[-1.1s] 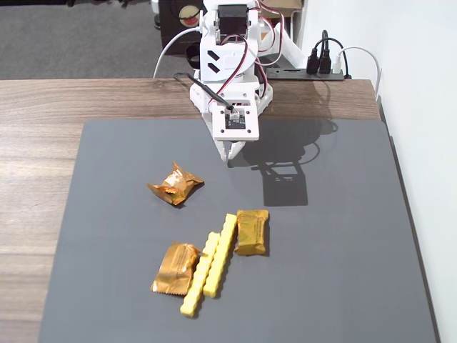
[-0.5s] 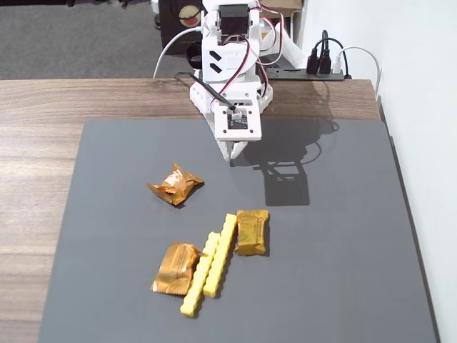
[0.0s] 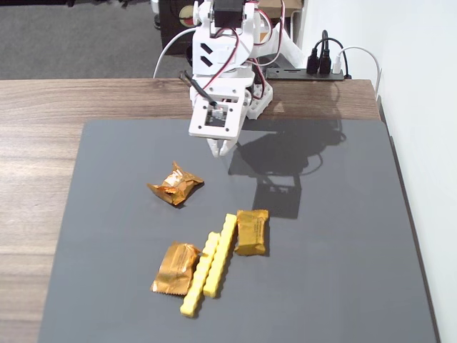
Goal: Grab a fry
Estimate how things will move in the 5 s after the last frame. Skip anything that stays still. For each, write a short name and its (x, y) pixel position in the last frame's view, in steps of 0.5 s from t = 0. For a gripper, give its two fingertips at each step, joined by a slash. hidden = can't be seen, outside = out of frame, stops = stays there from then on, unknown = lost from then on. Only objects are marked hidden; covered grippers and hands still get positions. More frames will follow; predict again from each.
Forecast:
yellow crinkle fry: (201, 274) (201, 274) (201, 274) (201, 274) (201, 277) (202, 278) (203, 279) (203, 279) (203, 279) (204, 276) (208, 262)
yellow crinkle fry: (221, 255) (221, 255) (221, 255) (221, 255) (230, 267) (231, 266) (232, 265) (233, 266) (235, 266) (236, 267) (238, 268)
gold wrapped candy: (251, 232) (251, 232) (251, 232) (251, 232) (258, 233) (266, 234) (273, 235) stops
gripper: (217, 155)/(218, 155) (203, 169)/(203, 169) (203, 197)/(203, 197) (212, 221)/(212, 221) (227, 238)/(227, 238) (245, 235)/(245, 235) (214, 224)/(231, 226) (211, 236)/(229, 239) (211, 248)/(229, 251) (211, 249)/(217, 250) (211, 234)/(217, 235)

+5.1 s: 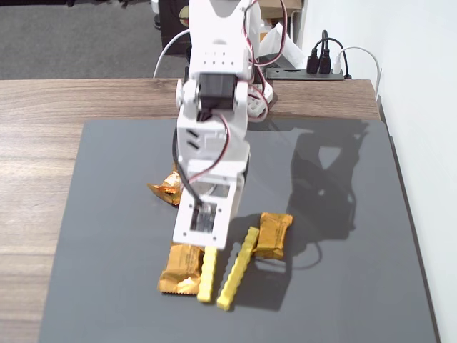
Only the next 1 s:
yellow crinkle fry: (209, 259) (217, 217) (225, 176)
gripper: (211, 224)/(217, 225) (214, 170)/(220, 171) (221, 133)/(228, 134)

